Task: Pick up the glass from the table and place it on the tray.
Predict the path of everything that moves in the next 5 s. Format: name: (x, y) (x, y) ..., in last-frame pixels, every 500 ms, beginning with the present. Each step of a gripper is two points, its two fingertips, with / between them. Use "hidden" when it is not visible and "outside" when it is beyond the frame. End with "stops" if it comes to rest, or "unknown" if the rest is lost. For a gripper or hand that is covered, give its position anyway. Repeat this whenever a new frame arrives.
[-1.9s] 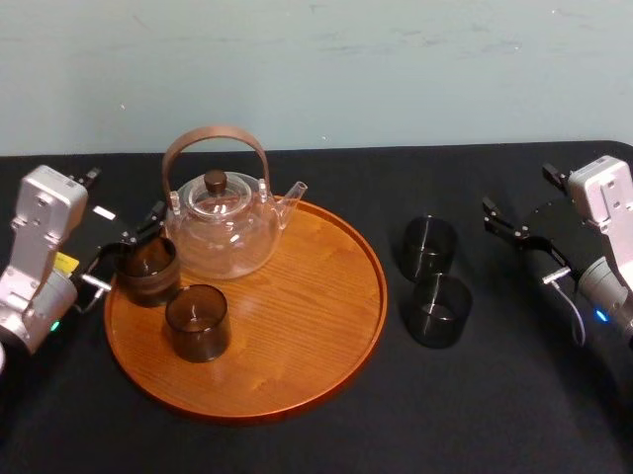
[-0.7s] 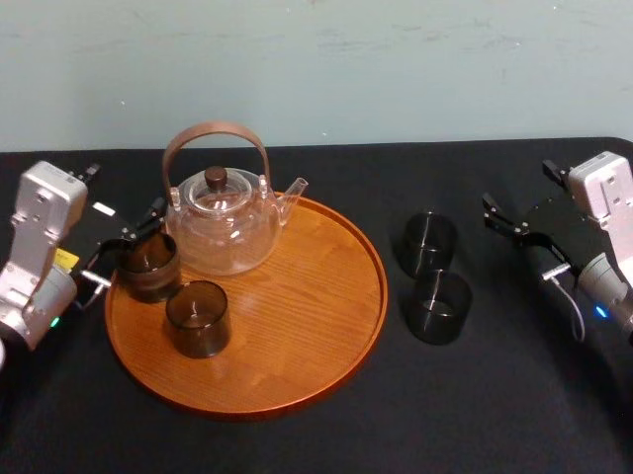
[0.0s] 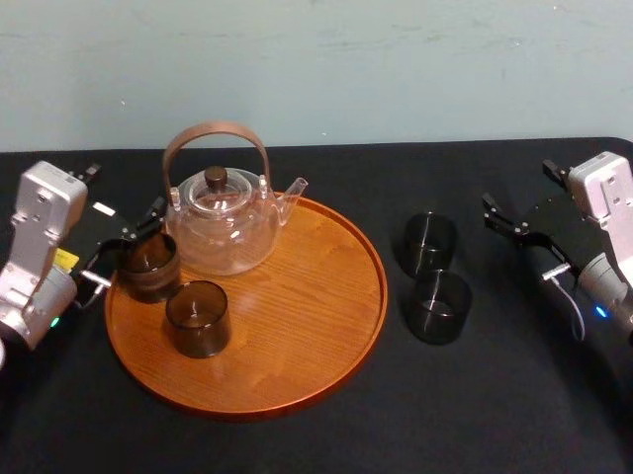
robot's right gripper: (487, 191)/(544, 162) (483, 207)/(539, 175) (491, 243)/(548, 204) (477, 284)/(530, 242) (454, 305)/(501, 266) (451, 314)/(498, 279) (442, 324)/(487, 287) (424, 321)/(468, 284) (413, 321)/(457, 285) (406, 315)/(449, 280) (407, 314)/(448, 281)

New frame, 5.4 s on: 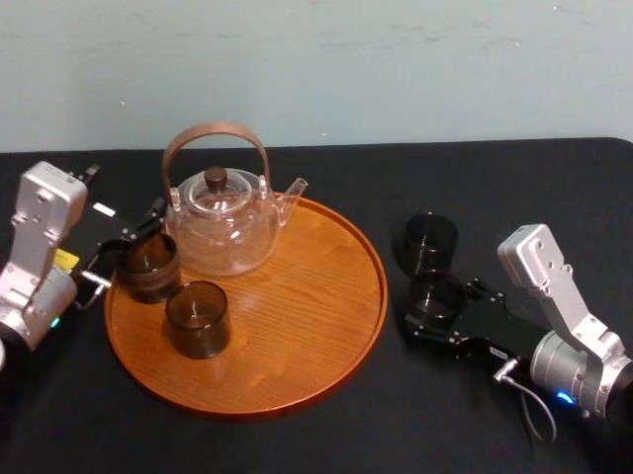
dark tinted glass: (435, 307) (425, 301) (393, 290) (346, 302) (321, 309) (297, 315) (292, 325) stops
robot's right gripper: (408, 314)/(448, 281) (399, 310)/(437, 276) (364, 302)/(402, 261) (319, 316)/(355, 271) (290, 320)/(325, 275) (271, 329)/(304, 283) (268, 341)/(301, 296) (267, 342)/(303, 292) (274, 314)/(313, 263) (294, 293)/(336, 239) (382, 282)/(427, 240)

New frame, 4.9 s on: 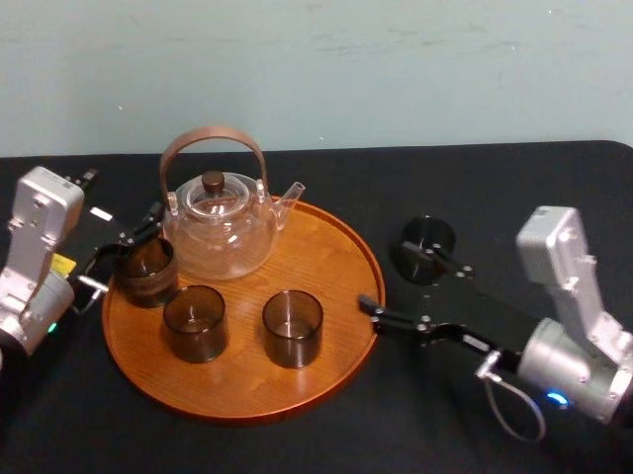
robot's right gripper: (357, 288)/(401, 242) (437, 280)/(484, 247) (462, 256)/(511, 232) (441, 243)/(488, 219) (423, 250)/(468, 224) (419, 247)/(464, 221) (406, 246)/(450, 219) (401, 244)/(445, 219) stops

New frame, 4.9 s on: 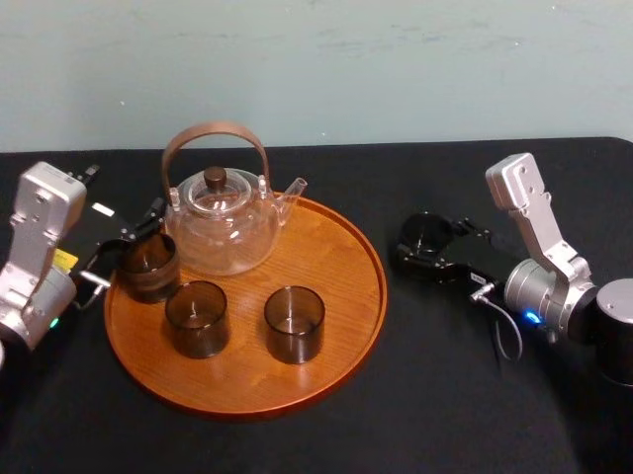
dark tinted glass: (424, 246) (413, 234) (372, 237) (344, 236) (340, 242) (338, 249) stops
robot's right gripper: (402, 243)/(441, 220) (390, 233)/(429, 207) (348, 237)/(386, 205) (320, 237)/(357, 204) (316, 243)/(353, 210) (314, 244)/(355, 208) (320, 229)/(362, 194) (338, 190)/(384, 153) (433, 173)/(484, 140) (483, 200)/(537, 171) (486, 206)/(540, 178)

